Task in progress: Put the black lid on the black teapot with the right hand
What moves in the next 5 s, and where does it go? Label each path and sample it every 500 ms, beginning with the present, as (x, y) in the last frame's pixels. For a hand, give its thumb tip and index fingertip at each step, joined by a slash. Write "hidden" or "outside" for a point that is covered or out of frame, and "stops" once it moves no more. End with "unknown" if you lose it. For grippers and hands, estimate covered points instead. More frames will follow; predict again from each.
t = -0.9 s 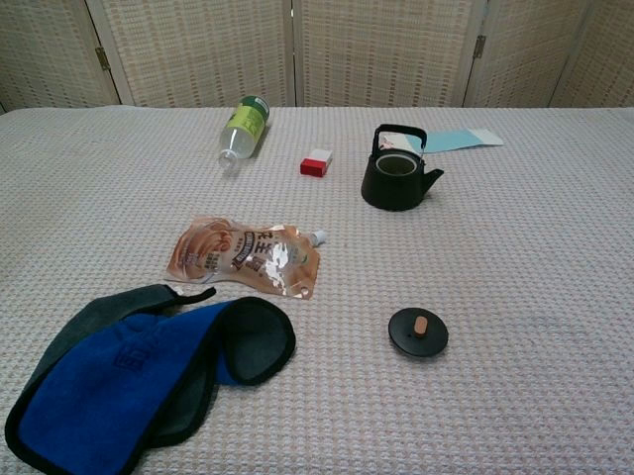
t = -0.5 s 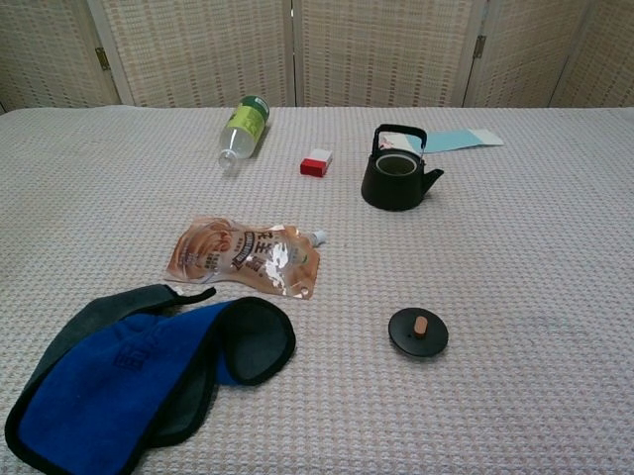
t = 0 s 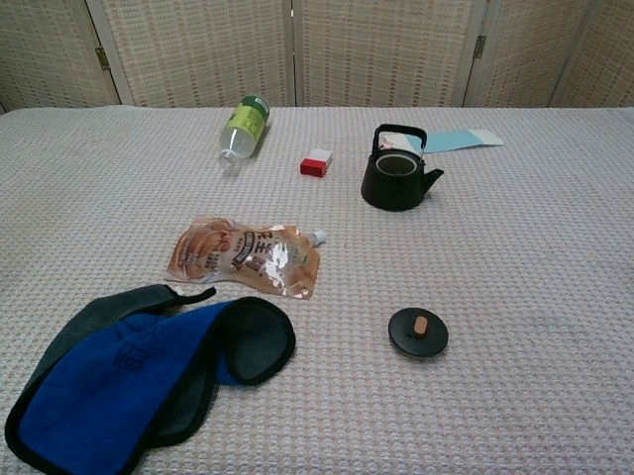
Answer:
black teapot lid with wooden knob: (418, 332) (418, 332) (418, 332) (418, 332) (421, 333) (425, 335) (426, 311) (422, 240) (414, 173) (407, 148) (399, 152)
right robot hand: outside (593, 317)/(487, 212) (510, 358)/(408, 277) (475, 366)/(386, 304) (461, 367)/(388, 320) (452, 366)/(388, 327) (447, 340)/(391, 303) (436, 265)/(391, 231) (425, 194)/(390, 164) (416, 168)/(388, 143) (408, 169)/(381, 147)

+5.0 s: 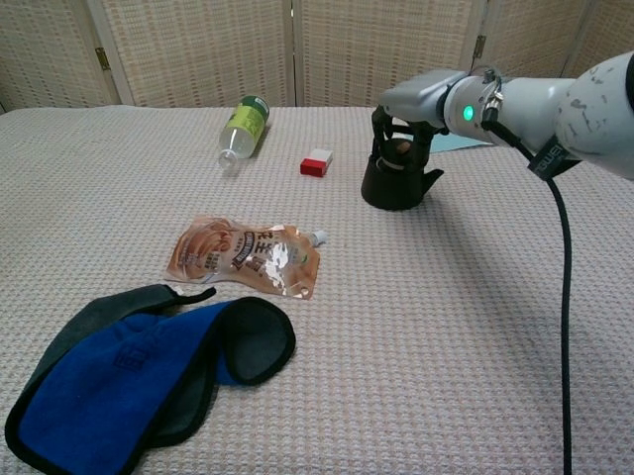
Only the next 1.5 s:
right robot hand: (408, 169)/(381, 147) (416, 168)/(379, 140) (476, 160)/(439, 120) outside

